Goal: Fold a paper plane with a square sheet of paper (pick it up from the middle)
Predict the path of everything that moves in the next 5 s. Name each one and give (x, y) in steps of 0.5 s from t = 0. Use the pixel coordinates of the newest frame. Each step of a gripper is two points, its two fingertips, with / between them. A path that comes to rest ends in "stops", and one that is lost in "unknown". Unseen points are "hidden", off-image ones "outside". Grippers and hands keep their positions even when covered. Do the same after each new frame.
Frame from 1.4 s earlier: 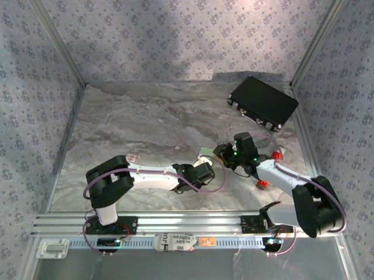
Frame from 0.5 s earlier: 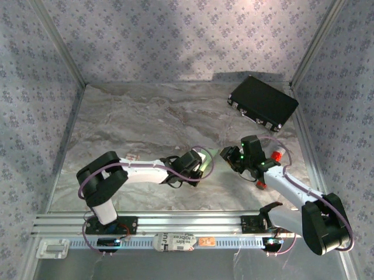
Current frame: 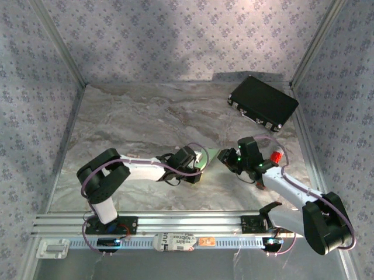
robot's right gripper: (219, 157)/(223, 161) (213, 159)/(217, 161) (210, 165)/(213, 166) (202, 162)/(205, 163) (200, 162)/(203, 163) stops

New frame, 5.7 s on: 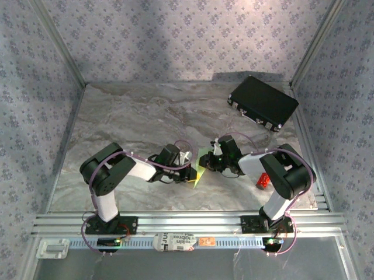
robot's left gripper: (199, 179)/(199, 179) (198, 180)/(198, 180) (196, 184)/(196, 184) (196, 185)/(196, 185) (195, 187)/(195, 187) (191, 190)/(192, 190) (198, 176)/(198, 176) (202, 174)/(202, 173) (199, 177)/(199, 177) stops
robot's right gripper: (199, 163)/(200, 164) (199, 164)/(200, 164) (199, 164)/(200, 164) (199, 164)/(200, 164) (198, 163)/(200, 164) (198, 163)/(200, 164) (199, 163)/(200, 163) (199, 162)/(200, 163) (199, 162)/(200, 163) (207, 156)/(209, 157) (204, 155)/(206, 156)

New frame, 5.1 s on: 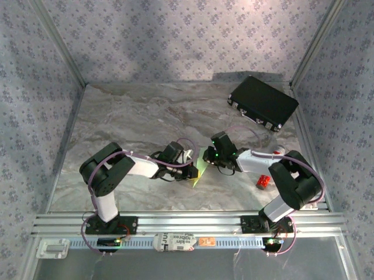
robot's left gripper: (199, 177)/(199, 177) (199, 177)/(199, 177) (199, 177)/(199, 177) (199, 177)/(199, 177) (199, 177)/(199, 177) (199, 176)/(199, 176) (205, 168)/(206, 168) (205, 168)/(205, 168) (202, 170)/(202, 170) (204, 170)/(204, 170) (203, 172)/(203, 172)
robot's right gripper: (205, 156)/(207, 157) (212, 156)/(214, 156) (208, 150)/(210, 151) (201, 163)/(201, 164) stops

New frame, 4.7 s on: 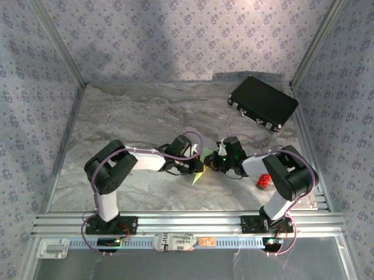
green folded paper plane: (204, 160) (204, 161) (203, 162) (203, 162) (204, 162) (203, 162) (201, 164) (198, 167) stops
robot's left gripper: (204, 171)/(204, 171) (202, 174)/(202, 174) (201, 174)/(201, 174) (201, 174)/(201, 174) (201, 174)/(201, 174) (201, 174)/(201, 174) (201, 174)/(201, 174) (199, 175)/(199, 175) (193, 182)/(193, 182) stops
robot's right gripper: (203, 163)/(203, 163) (205, 158)/(206, 159) (202, 160)/(202, 160) (207, 158)/(207, 158) (215, 149)/(216, 150) (211, 148)/(212, 148) (202, 166)/(202, 166) (202, 166)/(203, 166) (202, 166)/(202, 166) (196, 160)/(197, 160) (197, 166)/(197, 166)

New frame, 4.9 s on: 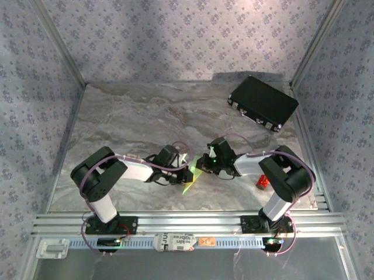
robot's left gripper: (194, 181)/(194, 181) (196, 177)/(197, 176) (192, 183)/(193, 183) (186, 186)/(186, 186) (194, 181)/(194, 181) (190, 188)/(190, 188) (182, 193)/(182, 193) (182, 181)/(182, 181) (193, 177)/(193, 177) stops

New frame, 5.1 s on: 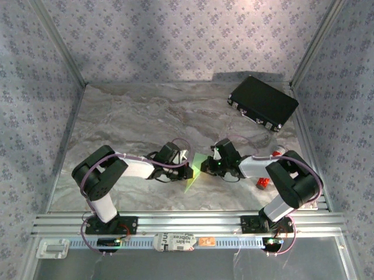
green folded paper plane: (197, 167) (197, 167) (197, 166) (196, 166) (196, 166) (196, 166) (197, 165) (197, 165) (191, 163) (178, 161) (179, 163)
robot's left gripper: (193, 177)/(193, 177) (193, 177)/(193, 177) (194, 176)/(194, 176) (187, 164)/(191, 162) (186, 172)/(189, 171) (187, 175)/(190, 174) (191, 175)/(194, 174) (194, 176)/(195, 175) (187, 167)/(187, 167) (175, 167)/(175, 167) (175, 169)/(177, 169)
robot's right gripper: (201, 169)/(201, 169) (203, 157)/(203, 157) (214, 147)/(215, 148) (207, 158)/(209, 159) (203, 166)/(206, 167) (201, 170)/(203, 171) (198, 173)/(200, 173) (199, 173)/(200, 174) (205, 169)/(207, 170) (210, 167)/(213, 168) (210, 167)/(213, 168)

